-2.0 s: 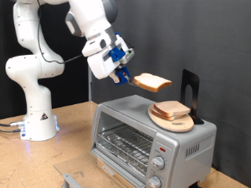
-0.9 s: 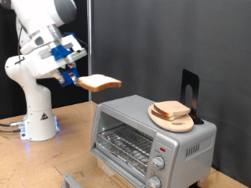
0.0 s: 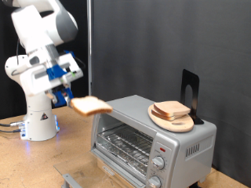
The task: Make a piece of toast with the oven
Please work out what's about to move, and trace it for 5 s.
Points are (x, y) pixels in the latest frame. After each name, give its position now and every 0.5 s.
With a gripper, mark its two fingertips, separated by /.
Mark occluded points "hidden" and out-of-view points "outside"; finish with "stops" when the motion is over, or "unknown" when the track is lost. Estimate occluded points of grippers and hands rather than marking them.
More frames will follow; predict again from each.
slice of white bread: (91, 106) (89, 136) (92, 143) (96, 138) (100, 142) (103, 146) (116, 147) (130, 144) (131, 143) (126, 143) (121, 143)
spatula with blue grip block: (66, 98) (65, 123) (67, 131) (71, 131) (73, 136) (76, 141) (90, 142) (106, 139) (106, 139) (98, 138) (90, 137)
gripper: (58, 100)/(68, 96) (57, 126)/(66, 121) (59, 134)/(68, 129) (63, 135)/(67, 128) (62, 140)/(66, 133) (65, 146)/(68, 138) (84, 148)/(86, 141) (103, 144)/(103, 137) (99, 144)/(99, 138) (84, 145)/(85, 139) (82, 143)/(83, 137)

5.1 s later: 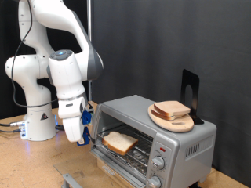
slice of white bread: (120, 143) (123, 143) (126, 143) (124, 144) (125, 144) (129, 143) (134, 142) (136, 141) stops
spatula with blue grip block: (89, 137) (92, 135) (93, 134) (86, 136) (87, 135) (89, 134) (92, 133) (87, 132) (74, 129) (65, 128) (69, 165)
gripper: (82, 141)/(84, 135) (88, 137)/(89, 131) (86, 137)/(88, 131) (78, 141)/(80, 134) (81, 139)/(82, 133) (90, 136)/(91, 130) (95, 135)/(96, 129) (80, 137)/(82, 131) (65, 131)/(68, 124) (57, 129)/(64, 118) (61, 126)/(67, 113)

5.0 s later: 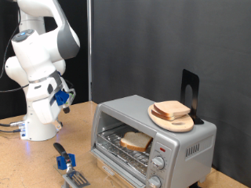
spatula with blue grip block: (69, 165) (71, 166) (71, 166) (71, 166) (71, 166) (71, 166) (71, 166) (70, 166) (71, 166) (74, 161) (76, 151)
gripper: (61, 126)/(67, 113) (62, 125)/(68, 112) (61, 127)/(74, 114) (54, 135)/(74, 123) (54, 150)/(74, 140) (57, 162)/(76, 151) (61, 165)/(80, 153) (58, 167)/(77, 157) (60, 167)/(79, 156) (66, 165)/(76, 159) (71, 159)/(80, 151)

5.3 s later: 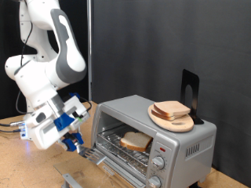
spatula with blue grip block: (78, 145) (85, 132) (92, 105) (105, 98) (117, 91) (127, 87) (128, 94) (129, 99) stops
gripper: (70, 148)/(79, 139) (77, 136)/(84, 127) (85, 111)/(91, 102) (91, 100)/(95, 91) (108, 92)/(109, 85) (122, 90)/(124, 84) (124, 100)/(126, 93) (125, 102)/(128, 91) (128, 100)/(130, 93) (131, 91)/(133, 81) (114, 96)/(114, 85)

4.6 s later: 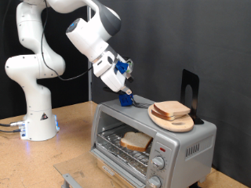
gripper: (130, 92)/(132, 82) (110, 98)/(110, 86) (92, 107)/(96, 94) (84, 93)/(88, 78) (60, 85)/(67, 69) (58, 79)/(62, 61) (49, 86)/(56, 64) (40, 100)/(51, 78) (29, 125)/(43, 102) (29, 136)/(44, 113) (27, 161)/(44, 140)

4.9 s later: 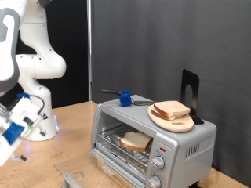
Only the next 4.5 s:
glass oven door with grey handle: (95, 176) (95, 176) (95, 176) (96, 174) (100, 164) (107, 152) (120, 143) stops
gripper: (27, 157)/(44, 136) (31, 174)/(47, 152) (50, 179)/(64, 158) (65, 170)/(75, 148) (70, 150)/(77, 128) (83, 133)/(88, 110) (98, 120)/(103, 98) (94, 115)/(101, 94) (72, 119)/(82, 98) (68, 115)/(75, 93)

